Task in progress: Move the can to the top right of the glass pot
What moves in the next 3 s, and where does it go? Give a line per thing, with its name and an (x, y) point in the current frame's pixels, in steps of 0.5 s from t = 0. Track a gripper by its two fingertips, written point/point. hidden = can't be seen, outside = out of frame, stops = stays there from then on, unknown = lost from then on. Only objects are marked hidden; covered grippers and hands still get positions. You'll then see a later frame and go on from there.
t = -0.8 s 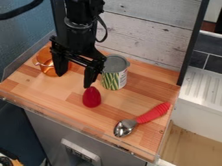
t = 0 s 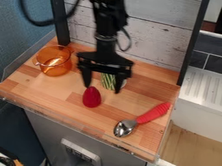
green bean can: (114, 72) (114, 72) (113, 72) (112, 68) (111, 62) (108, 57) (97, 52)
black robot gripper: (87, 87)/(117, 93) (95, 88)/(123, 93) (102, 90)/(129, 92) (104, 85)/(129, 86) (101, 77)/(126, 76) (97, 70)/(121, 68) (87, 66)/(110, 62)

